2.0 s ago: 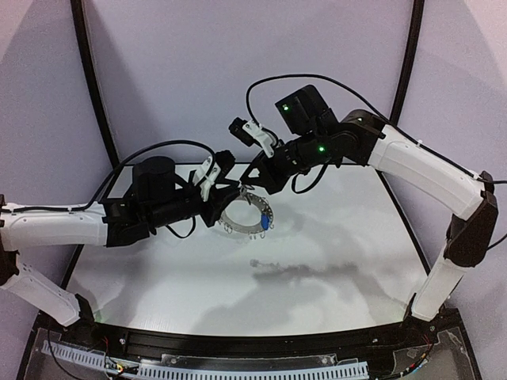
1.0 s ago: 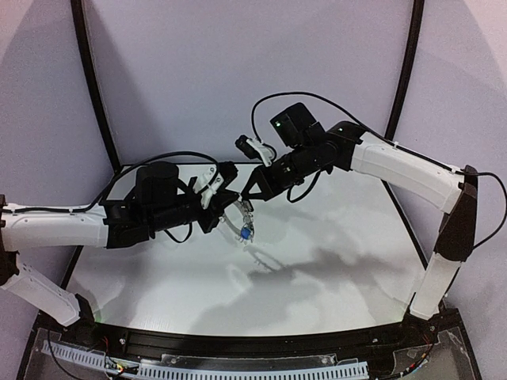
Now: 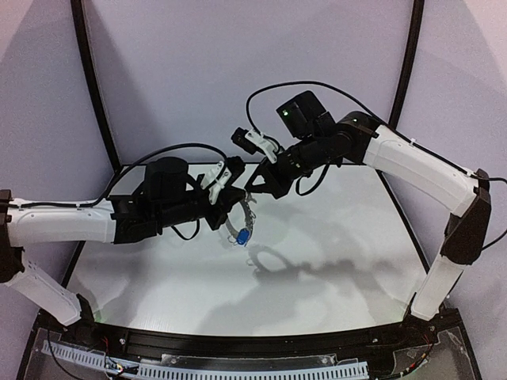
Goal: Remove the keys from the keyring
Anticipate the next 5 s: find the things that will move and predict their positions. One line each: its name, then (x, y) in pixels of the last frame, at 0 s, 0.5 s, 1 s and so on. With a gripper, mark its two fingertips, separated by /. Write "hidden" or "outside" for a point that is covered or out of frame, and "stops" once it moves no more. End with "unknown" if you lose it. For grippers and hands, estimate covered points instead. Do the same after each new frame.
metal ring plate with keyrings: (238, 217) (239, 224) (251, 230) (250, 223) (241, 229) (247, 229) (243, 228) (242, 226) (242, 226) (246, 227) (244, 234)
key with blue tag: (242, 237) (260, 241) (271, 226) (252, 212) (252, 216) (257, 213) (251, 212) (254, 214) (256, 213) (257, 211) (250, 221)
left gripper: (246, 193)/(245, 191) (235, 208)/(228, 193) (234, 207)/(226, 190) (240, 208)/(235, 193) (246, 205)/(242, 196) (247, 201)/(245, 196) (246, 200)/(245, 199) (242, 200)/(242, 199) (239, 194)/(234, 188) (243, 208)/(237, 195) (248, 206)/(243, 194)
right gripper: (246, 189)/(245, 187) (246, 188)/(245, 186) (246, 192)/(245, 191) (245, 187)/(244, 185) (245, 188)/(244, 187) (244, 192)/(244, 189) (248, 196)/(248, 195) (253, 204)/(253, 202) (250, 195)/(250, 193) (249, 193)/(249, 191) (248, 198)/(248, 195)

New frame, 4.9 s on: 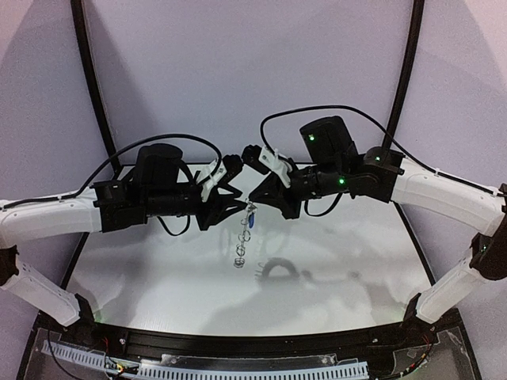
metal ring plate with keyrings: (244, 234) (245, 236) (249, 231) (264, 251) (240, 238) (245, 239) (263, 232) (256, 219) (234, 207) (232, 216) (237, 215)
key with blue tag: (251, 220) (247, 223) (246, 217) (265, 235) (231, 226) (237, 228) (253, 220) (241, 213) (219, 200) (216, 210) (218, 213)
key with black tag: (253, 201) (252, 200) (251, 200) (262, 226) (255, 209) (254, 206) (254, 204) (261, 206) (265, 217) (285, 218) (296, 241)
left gripper: (247, 205)/(242, 192) (249, 209)/(245, 200) (245, 205)/(244, 203) (233, 180)/(232, 178) (242, 202)/(234, 187) (249, 209)/(244, 196) (251, 208)/(249, 202) (241, 198)/(240, 195) (235, 183)/(234, 181) (231, 193)/(231, 191) (228, 190)/(227, 188)
right gripper: (249, 198)/(249, 196) (247, 196)/(247, 194) (246, 196)/(247, 193) (259, 225)/(259, 222) (253, 205)/(253, 202) (252, 201)/(252, 199) (250, 199)/(250, 196) (257, 201)/(257, 199) (264, 213)/(264, 210) (287, 216)/(285, 210) (286, 223)/(277, 216)

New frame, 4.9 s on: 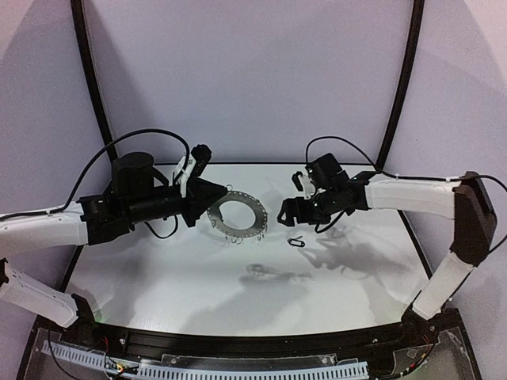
metal ring plate with keyrings: (238, 215) (233, 215) (233, 214) (256, 218) (276, 230) (280, 236) (276, 233) (261, 197) (250, 171) (246, 158) (242, 161)
key with blue tag: (219, 213) (213, 213) (211, 209) (230, 221) (245, 242) (246, 252) (237, 246) (227, 227) (216, 210) (211, 196) (217, 194)
left gripper: (228, 190)/(227, 188) (227, 191)/(227, 188) (227, 188)/(220, 180) (221, 191)/(199, 182) (230, 228)/(217, 208) (242, 262)/(243, 234) (245, 262)/(247, 234) (233, 210)/(223, 189) (210, 183)/(196, 168) (205, 188)/(199, 174) (205, 192)/(203, 177)
right gripper: (290, 226)/(278, 219) (254, 201)/(264, 184) (246, 205)/(249, 199) (265, 211)/(266, 208) (284, 221)/(284, 218) (289, 225)/(288, 222) (284, 223)/(284, 220) (270, 197)/(271, 194) (264, 176)/(265, 172) (263, 164)/(264, 159) (258, 166)/(259, 162)

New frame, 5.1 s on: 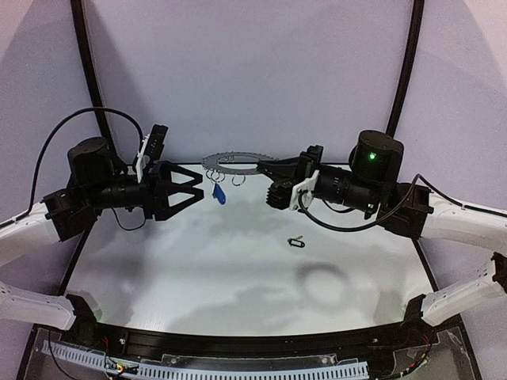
metal ring plate with keyrings: (241, 163) (238, 179) (230, 178) (223, 175) (218, 168) (221, 155) (222, 154) (225, 156) (226, 156) (229, 157) (235, 161)
key with blue tag: (219, 194) (219, 213) (211, 214) (206, 208) (205, 195) (214, 178) (231, 167) (235, 168) (236, 170) (236, 173) (240, 178)
left gripper: (204, 193)/(203, 177) (197, 192)/(186, 163) (198, 189)/(194, 160) (199, 183)/(198, 165) (198, 174)/(197, 166) (199, 162)/(197, 158) (199, 160)/(198, 157) (203, 162)/(202, 159) (206, 162)/(204, 158) (210, 163)/(208, 159) (215, 165)/(214, 162)
right gripper: (257, 168)/(257, 163) (256, 182)/(257, 176) (255, 180)/(255, 173) (250, 176)/(250, 170) (242, 173)/(245, 160) (235, 179)/(249, 134) (239, 187)/(261, 149) (239, 183)/(256, 159) (234, 189)/(245, 171) (233, 184)/(243, 168) (235, 178)/(245, 166)

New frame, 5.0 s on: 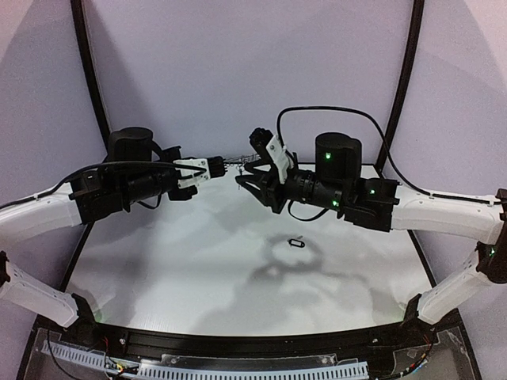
right gripper: (235, 178)/(245, 166) (237, 182)/(245, 170) (239, 183)/(246, 172) (240, 181)/(246, 171) (240, 177)/(245, 169) (239, 175)/(244, 168) (238, 170)/(241, 166) (237, 168)/(239, 164) (235, 170)/(239, 163) (238, 169)/(241, 164) (244, 166)/(245, 164)

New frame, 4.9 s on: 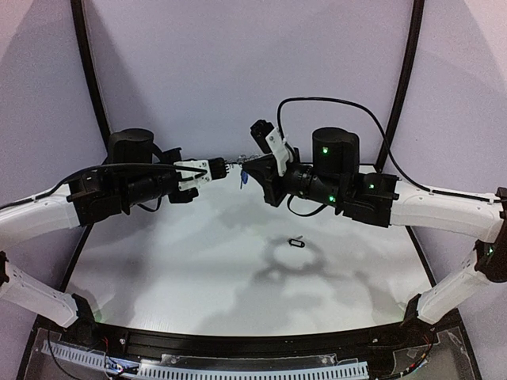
metal ring plate with keyrings: (235, 162) (231, 169) (238, 187) (260, 222) (256, 226) (256, 225) (256, 223) (249, 224) (248, 222) (242, 224) (236, 222)
key with blue tag: (244, 177) (253, 179) (258, 186) (258, 199) (252, 200) (254, 199) (256, 199) (254, 203) (255, 203) (251, 206) (245, 207)
left gripper: (216, 167)/(215, 164) (215, 173)/(214, 170) (218, 190)/(211, 177) (228, 220)/(210, 183) (235, 206)/(224, 182) (241, 200)/(233, 182) (245, 197)/(239, 183) (246, 196)/(243, 187) (246, 197)/(245, 192) (241, 197)/(240, 194) (236, 196)/(235, 193)
right gripper: (242, 166)/(243, 164) (251, 167)/(252, 164) (256, 172)/(257, 170) (254, 186)/(254, 183) (249, 193)/(250, 191) (249, 190)/(250, 187) (249, 186)/(250, 184) (248, 189)/(249, 187) (247, 190)/(248, 188) (246, 193)/(247, 191) (244, 195)/(245, 192)

